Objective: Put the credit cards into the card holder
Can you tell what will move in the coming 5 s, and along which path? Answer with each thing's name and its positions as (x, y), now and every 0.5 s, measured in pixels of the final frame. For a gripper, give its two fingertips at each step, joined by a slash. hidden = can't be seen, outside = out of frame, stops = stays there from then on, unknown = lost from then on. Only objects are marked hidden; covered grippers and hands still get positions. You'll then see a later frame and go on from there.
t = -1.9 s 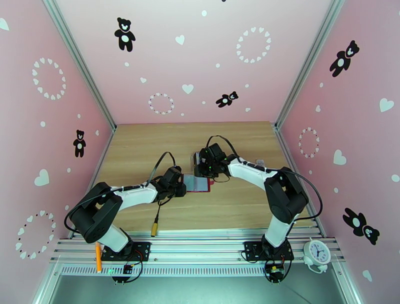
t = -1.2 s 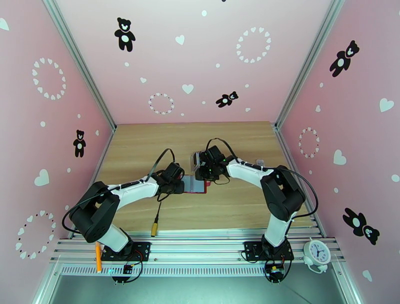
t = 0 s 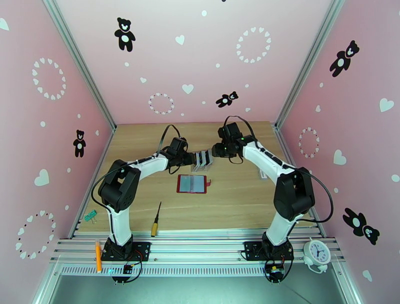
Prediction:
right gripper: (212, 155)/(212, 150) (210, 152)/(210, 147) (206, 154)/(206, 150) (204, 157)/(204, 152) (205, 159)/(206, 155) (205, 160)/(206, 156) (205, 160)/(206, 156) (205, 159)/(207, 156) stops

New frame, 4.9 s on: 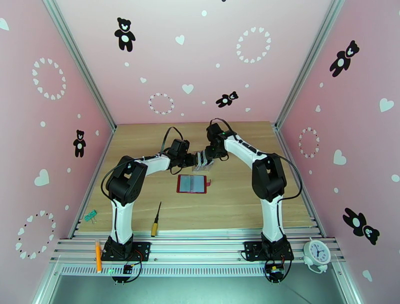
black credit card: (208, 157) (208, 157) (208, 157) (208, 157) (208, 159) (207, 164) (204, 173) (199, 178) (197, 181) stops
left gripper: (197, 165)/(196, 161) (197, 165)/(196, 161) (197, 165)/(196, 161) (197, 165)/(196, 161) (196, 165)/(195, 161) (194, 166)/(193, 162) (189, 171)/(189, 168) (184, 182)/(184, 178) (183, 186)/(183, 182) stops
right gripper: (208, 158)/(207, 155) (208, 157)/(207, 155) (208, 157)/(207, 154) (208, 157)/(207, 154) (209, 158)/(209, 156) (209, 164)/(209, 161) (207, 173)/(207, 171) (203, 178)/(203, 175) (200, 181)/(200, 179) stops

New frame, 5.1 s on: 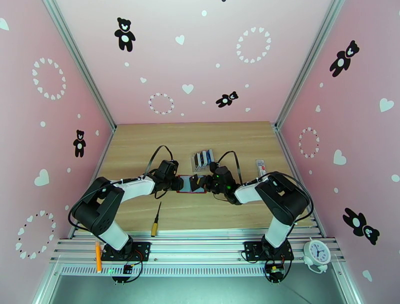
right gripper: (198, 183)/(198, 181) (199, 183)/(199, 181) (199, 184)/(199, 181) (199, 184)/(199, 181) (198, 183)/(198, 180) (196, 184)/(196, 181) (195, 185)/(195, 181) (193, 184)/(193, 181) (191, 184)/(191, 180) stops

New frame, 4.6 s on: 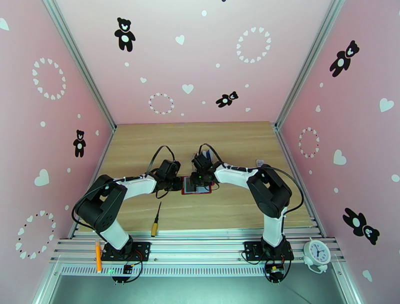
right gripper: (191, 183)/(191, 179) (188, 183)/(188, 179) (191, 181)/(191, 178) (198, 178)/(198, 174) (198, 180)/(198, 176) stops

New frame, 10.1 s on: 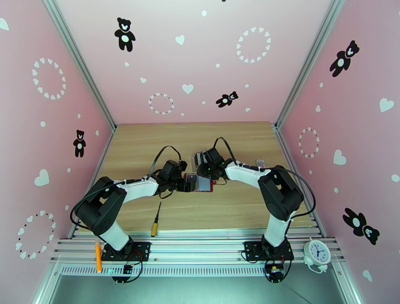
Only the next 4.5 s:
right gripper: (198, 175)/(198, 171) (198, 176)/(198, 173) (198, 178)/(198, 174) (193, 179)/(193, 175) (189, 178)/(189, 174) (189, 177)/(189, 173) (190, 176)/(190, 172) (195, 175)/(195, 171) (200, 167)/(200, 163) (205, 158)/(205, 154)

